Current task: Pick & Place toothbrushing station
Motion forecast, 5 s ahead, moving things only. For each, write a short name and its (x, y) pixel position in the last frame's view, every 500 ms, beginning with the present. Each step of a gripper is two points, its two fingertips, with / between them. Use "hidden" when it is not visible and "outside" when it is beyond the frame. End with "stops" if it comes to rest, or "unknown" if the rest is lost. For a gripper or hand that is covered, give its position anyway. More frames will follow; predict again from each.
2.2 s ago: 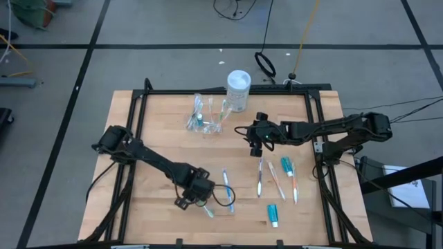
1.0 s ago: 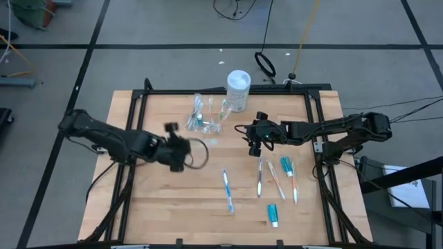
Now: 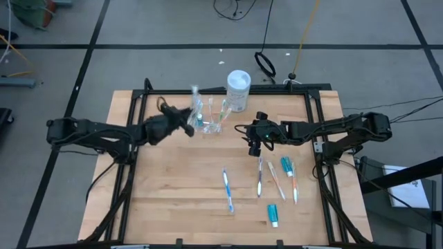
robot's left gripper: (192, 109)/(193, 110) (193, 113)/(193, 114) (190, 116)/(192, 117) (191, 119)/(193, 120) (192, 119)/(194, 120) (191, 116)/(196, 121) (189, 107)/(194, 110) (193, 96)/(197, 99) (194, 101)/(197, 104) (196, 105)/(198, 107) (195, 110)/(196, 111)
robot's right gripper: (242, 137)/(244, 128) (242, 137)/(244, 128) (243, 137)/(244, 128) (258, 146)/(259, 138) (274, 149)/(276, 141) (284, 149)/(287, 141) (283, 149)/(286, 141) (278, 149)/(281, 141) stops

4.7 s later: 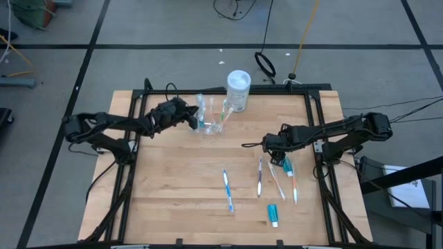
teal toothpaste tube: (287, 166) (287, 166) (287, 166) (287, 166) hidden hidden hidden (278, 162) (277, 161) (276, 159) (263, 148)
orange and white toothbrush: (294, 183) (294, 183) (294, 183) (294, 183) (294, 183) (294, 183) (290, 181) (286, 178) (286, 178) (285, 178) (283, 172)
robot's left gripper: (198, 108)/(199, 108) (195, 112)/(195, 113) (194, 112)/(197, 116) (186, 103)/(190, 109) (185, 104)/(189, 111) (185, 104)/(189, 111) (185, 105)/(189, 111) (185, 105)/(189, 112) stops
robot's right gripper: (277, 149)/(280, 141) (274, 149)/(277, 141) (268, 150)/(270, 142) (279, 160)/(283, 153) (288, 165)/(294, 160) (288, 178)/(295, 172) (283, 177)/(289, 171) (281, 170)/(285, 165) (276, 165)/(280, 161) (277, 167)/(282, 163) (271, 155)/(275, 152)

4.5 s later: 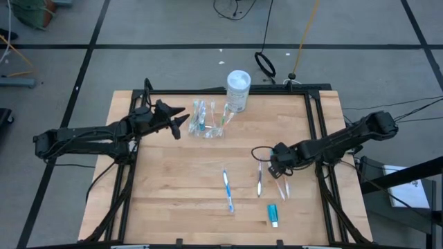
teal toothpaste tube: (276, 159) (263, 148) (251, 137) (238, 127) (231, 142) (225, 155) (225, 157) (225, 157) (224, 155) (223, 155) (221, 153)
orange and white toothbrush: (285, 178) (283, 172) (281, 165) (280, 158) stops
robot's left gripper: (186, 108)/(190, 115) (186, 108)/(190, 114) (186, 109)/(190, 115) (187, 108)/(191, 114) (190, 112)/(193, 117) (203, 140)/(202, 148) (218, 144)/(221, 150) (222, 149)/(223, 156) (226, 144)/(228, 149) stops
robot's right gripper: (277, 167)/(282, 163) (271, 155)/(275, 152) (257, 147)/(259, 144) (240, 129)/(241, 125) (234, 144)/(233, 143) (228, 148)/(226, 149) (227, 149)/(226, 150) (227, 148)/(225, 149) (227, 145)/(226, 145) stops

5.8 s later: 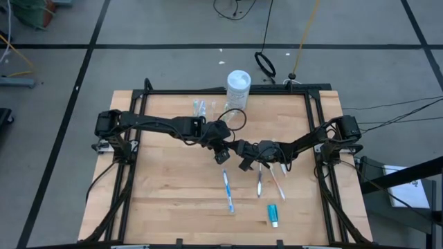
teal toothpaste tube: (219, 151) (217, 151) hidden hidden hidden hidden hidden hidden (202, 118) (207, 116) (209, 119)
robot's left gripper: (225, 142)/(228, 149) (225, 143)/(227, 148) (226, 142)/(227, 145) (225, 140)/(227, 144) (227, 142)/(227, 146) (238, 154)/(237, 159) (209, 123)/(210, 127) (204, 117)/(207, 120) (204, 115)/(207, 117) (208, 113)/(211, 115) (210, 115)/(213, 117)
robot's right gripper: (225, 146)/(224, 145) (225, 145)/(224, 144) (227, 140)/(226, 138) (228, 134)/(227, 131) (237, 119)/(236, 116) stops

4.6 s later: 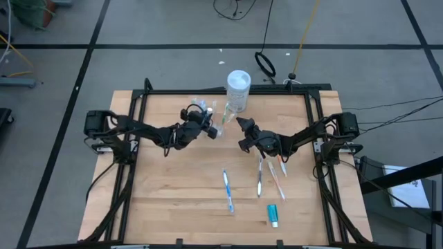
teal toothpaste tube: (208, 116) (209, 120) (208, 125) stops
robot's left gripper: (209, 112)/(212, 114) (210, 114)/(213, 116) (208, 113)/(215, 118) (209, 112)/(216, 117) (218, 130)/(220, 141) (222, 163)/(219, 173) (228, 179)/(224, 188) (231, 188)/(226, 196) (230, 188)/(228, 191) (232, 180)/(232, 180) (222, 173)/(222, 173)
robot's right gripper: (238, 122)/(237, 118) (238, 122)/(237, 119) (238, 122)/(237, 118) (238, 122)/(237, 118) (220, 139)/(221, 131) (233, 152)/(234, 144) (247, 145)/(249, 137) (250, 146)/(253, 139) (251, 144)/(253, 138) (252, 147)/(254, 141) (251, 154)/(252, 146)

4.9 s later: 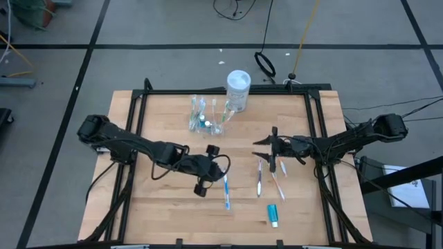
purple and white toothbrush: (260, 177) (260, 177) (260, 178) (261, 179) (263, 180) (265, 183) (261, 178) (254, 169) (246, 159) (232, 139) (217, 116)
pink and white toothbrush: (277, 181) (277, 181) (277, 181) (277, 181) (277, 181) (277, 181) (279, 178) (283, 174) (287, 169) stops
robot's left gripper: (225, 174)/(225, 174) (218, 164)/(218, 165) (218, 166)/(218, 167) (218, 166)/(218, 167) (217, 166)/(217, 167) (217, 166)/(216, 167) (217, 166)/(216, 167) (217, 166)/(216, 167) (205, 166)/(205, 167) (203, 159)/(203, 160) (202, 160)/(202, 161)
robot's right gripper: (252, 152)/(253, 144) (256, 154)/(259, 147) (260, 157)/(265, 151) (256, 162)/(260, 156) (252, 164)/(252, 164) (247, 167)/(247, 165) (249, 170)/(250, 162) (247, 169)/(247, 165) (235, 156)/(235, 155) (216, 121)/(217, 120) (210, 98)/(210, 98)

